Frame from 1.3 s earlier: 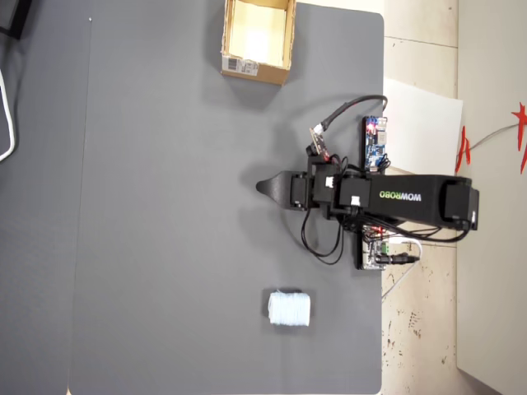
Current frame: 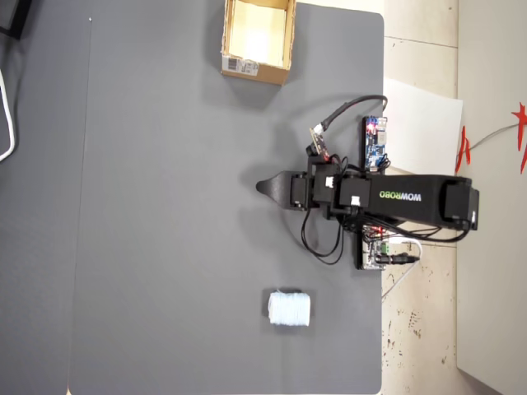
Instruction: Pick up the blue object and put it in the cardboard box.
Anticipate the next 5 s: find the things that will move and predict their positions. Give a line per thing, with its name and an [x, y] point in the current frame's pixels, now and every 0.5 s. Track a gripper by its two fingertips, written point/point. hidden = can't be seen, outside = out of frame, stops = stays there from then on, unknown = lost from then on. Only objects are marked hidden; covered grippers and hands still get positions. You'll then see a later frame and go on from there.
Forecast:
light blue spool of string: [289, 309] [289, 309] [289, 309] [289, 309] [289, 309] [289, 309] [289, 309] [288, 309] [285, 309] [282, 309] [266, 294]
black robot gripper: [256, 187]/[259, 188] [256, 187]/[259, 188] [256, 187]/[259, 188] [256, 187]/[259, 188] [257, 197]/[259, 198] [270, 258]/[273, 258] [278, 297]/[282, 280] [283, 326]/[289, 296] [275, 317]/[284, 293] [267, 308]/[279, 290] [251, 283]/[260, 273]

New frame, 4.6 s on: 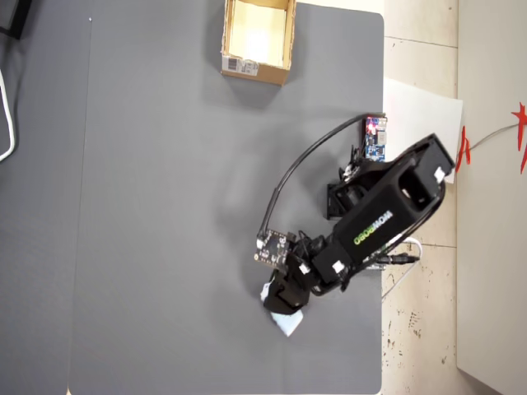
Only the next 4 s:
light blue spool of string: [282, 309] [263, 290] [239, 204] [254, 74] [260, 28] [260, 39] [261, 49] stops
black robot gripper: [265, 306]/[278, 289] [247, 277]/[256, 269] [234, 176]/[244, 180] [260, 54]/[261, 77] [266, 7]/[266, 41] [257, 9]/[262, 48] [249, 12]/[259, 56] [250, 90]/[257, 115] [252, 169]/[256, 174]

